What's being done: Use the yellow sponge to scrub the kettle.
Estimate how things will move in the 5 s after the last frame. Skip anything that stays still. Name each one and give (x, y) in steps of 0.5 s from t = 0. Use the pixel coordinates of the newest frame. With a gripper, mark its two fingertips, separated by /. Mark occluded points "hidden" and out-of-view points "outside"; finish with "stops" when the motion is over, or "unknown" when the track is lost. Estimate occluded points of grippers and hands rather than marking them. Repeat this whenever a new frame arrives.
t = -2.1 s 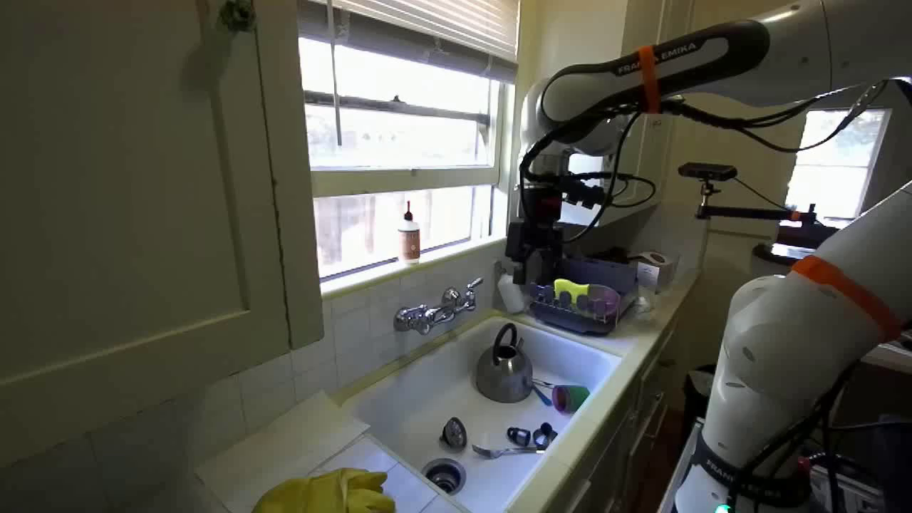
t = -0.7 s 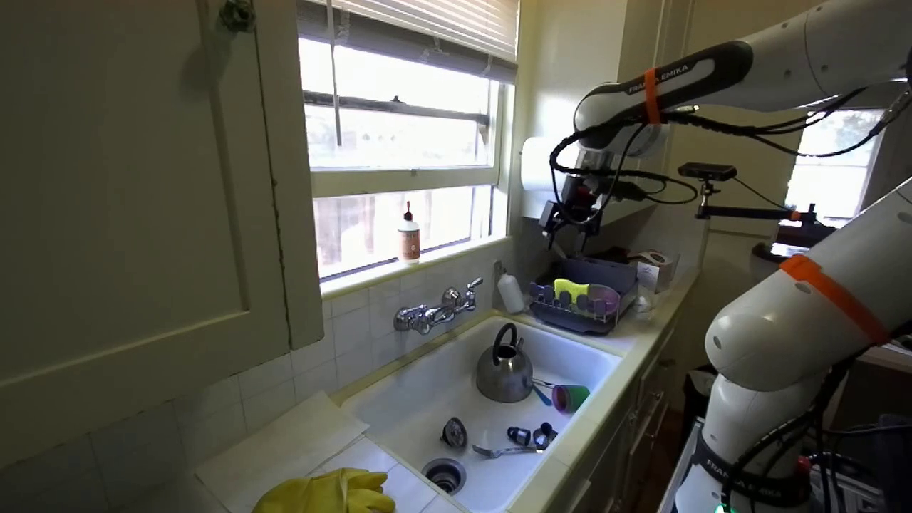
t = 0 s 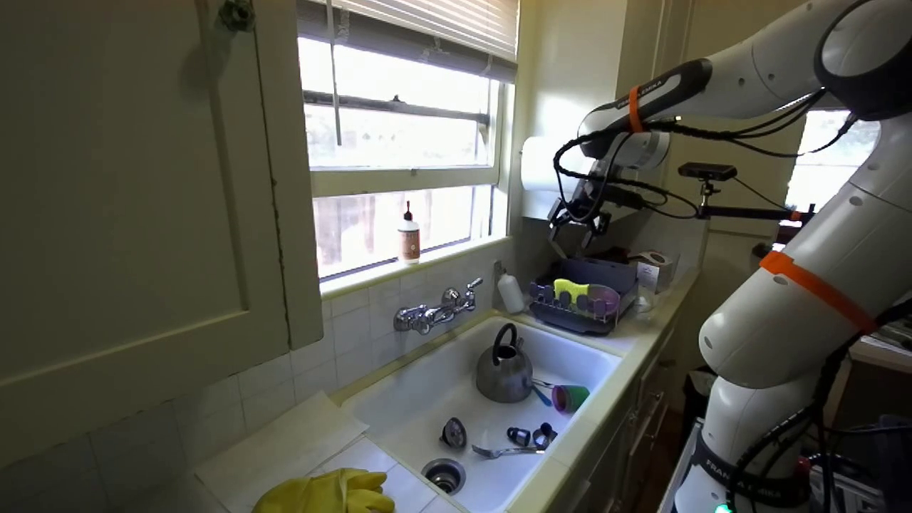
gripper: (584, 248)/(554, 241) (588, 249)/(558, 242) (589, 263)/(566, 255) (584, 268)/(562, 263) (585, 263)/(566, 264) (584, 266)/(572, 274) (583, 272)/(571, 282) (577, 276)/(562, 285) (575, 279)/(559, 286) (573, 283)/(568, 286) (573, 284)/(572, 284)

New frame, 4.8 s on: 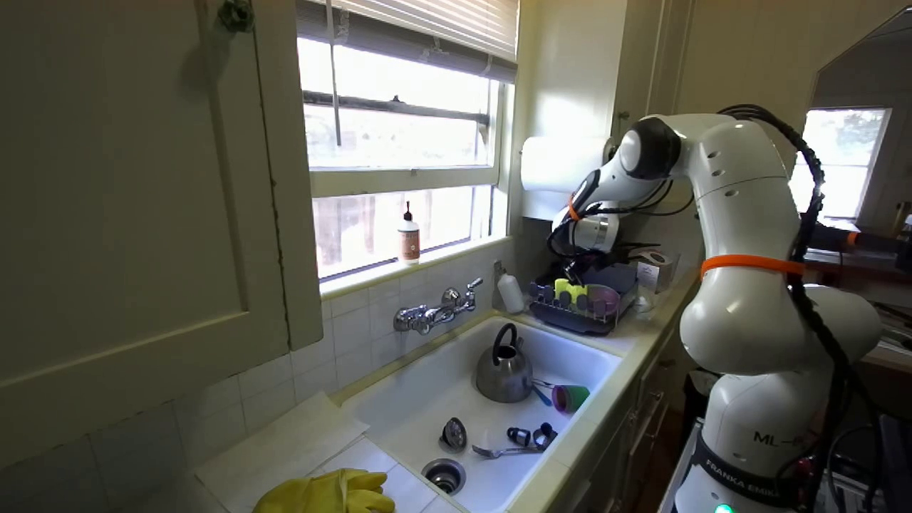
yellow sponge: (571, 291) (571, 289) (571, 274) (561, 275) (549, 291) (531, 310) (520, 323) (507, 334) (505, 344) (507, 354) (508, 342)
gripper: (573, 284)/(572, 284) (574, 282)/(573, 282) (575, 265)/(574, 266) (564, 265)/(563, 266) (551, 281)/(551, 281) (533, 301)/(532, 301) (522, 314)/(522, 314) (509, 324)/(508, 324) (504, 333)/(504, 334) (509, 346)/(508, 346) (508, 343)/(508, 344)

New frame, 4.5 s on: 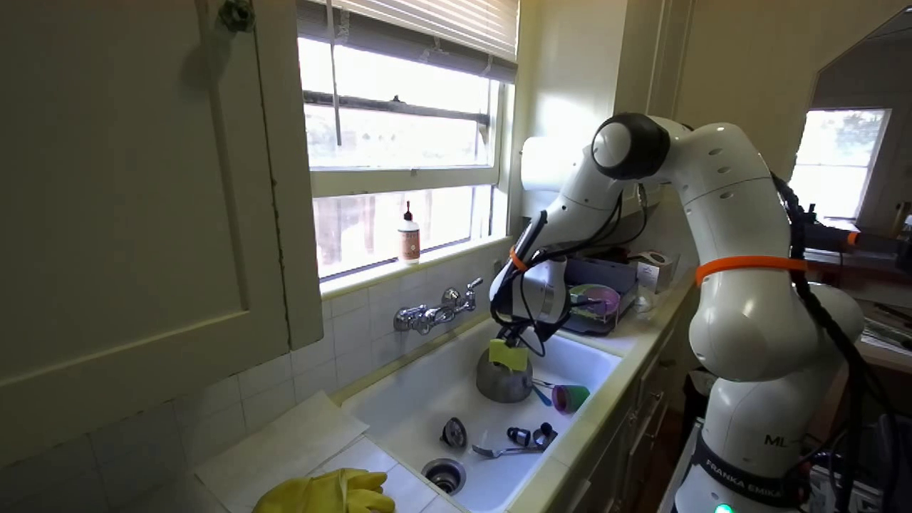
yellow sponge: (507, 355) (508, 343) (508, 331) (511, 324) (517, 327) (522, 329) (524, 330) (521, 330) (540, 363) (556, 389) (556, 389)
gripper: (509, 345)/(508, 346) (509, 344)/(508, 345) (505, 325)/(504, 326) (516, 311)/(515, 311) (527, 305)/(527, 306) (528, 316)/(527, 317) (526, 325)/(525, 326) (514, 320)/(513, 320) (503, 317)/(503, 318) (508, 319)/(507, 319) (574, 318)/(560, 323)

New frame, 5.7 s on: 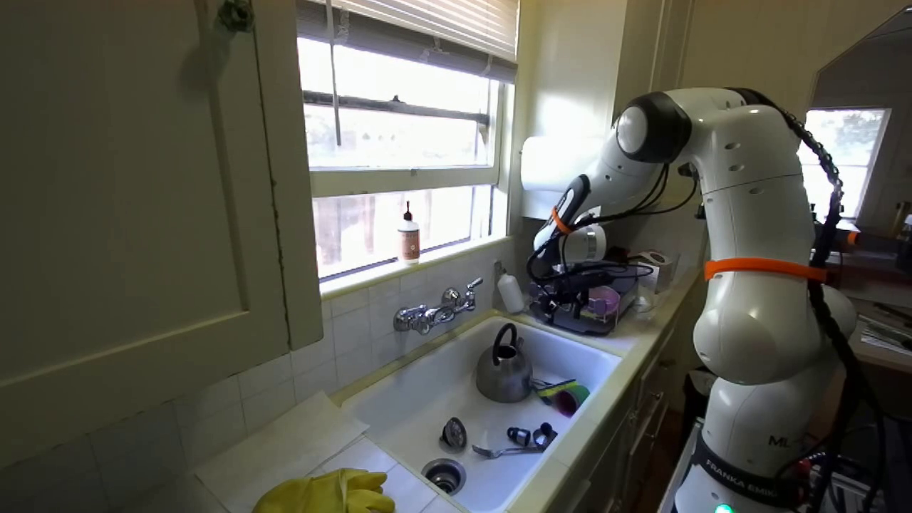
gripper: (576, 319)/(552, 325) (577, 330)/(553, 335) (574, 360)/(546, 360) (580, 370)/(552, 368) (580, 381)/(552, 377) (573, 384)/(546, 378) (565, 387)/(546, 383) (557, 392)/(549, 390) (560, 382)/(538, 376) (562, 386)/(536, 379) (562, 389)/(536, 382)

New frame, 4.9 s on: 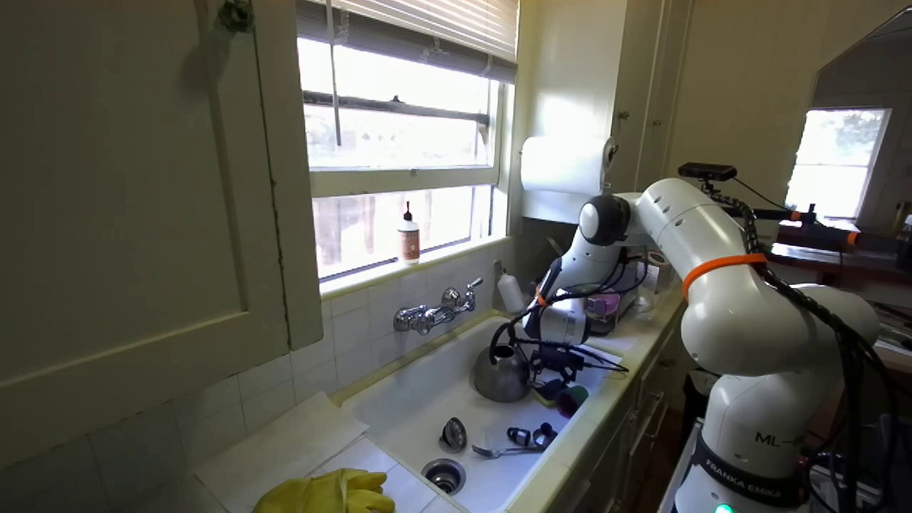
yellow sponge: (550, 392) (550, 392) (549, 392) (546, 391) (547, 379) (548, 356) (545, 333) (532, 323) (523, 324) (516, 326) (512, 327)
gripper: (562, 388)/(536, 381) (562, 391)/(537, 384) (552, 392)/(540, 389) (548, 391)/(543, 390) (549, 375)/(545, 374) (548, 351)/(543, 350) (546, 328)/(542, 327) (531, 320)/(527, 319) (523, 321)/(520, 320) (515, 321)/(512, 320) (511, 321)/(508, 320)

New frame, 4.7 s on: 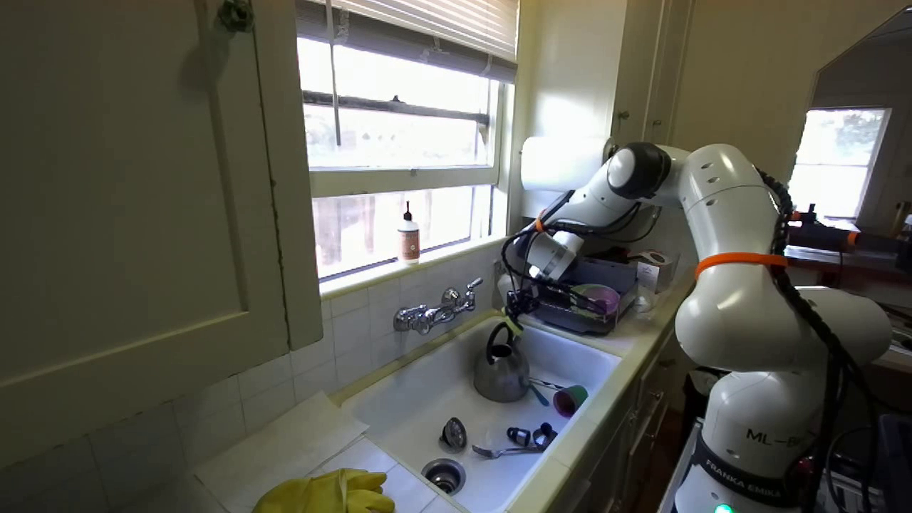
yellow sponge: (513, 326) (510, 328) (504, 329) (500, 334) (498, 346) (497, 357) (496, 369) (495, 376) (492, 373) (492, 365) (500, 353)
gripper: (513, 321)/(509, 320) (510, 323)/(506, 322) (503, 325)/(500, 325) (498, 328)/(495, 329) (493, 339)/(491, 342) (490, 356)/(489, 358) (494, 371)/(493, 373) (495, 374)/(493, 377) (492, 370)/(490, 373) (492, 361)/(490, 364) (498, 348)/(496, 350)

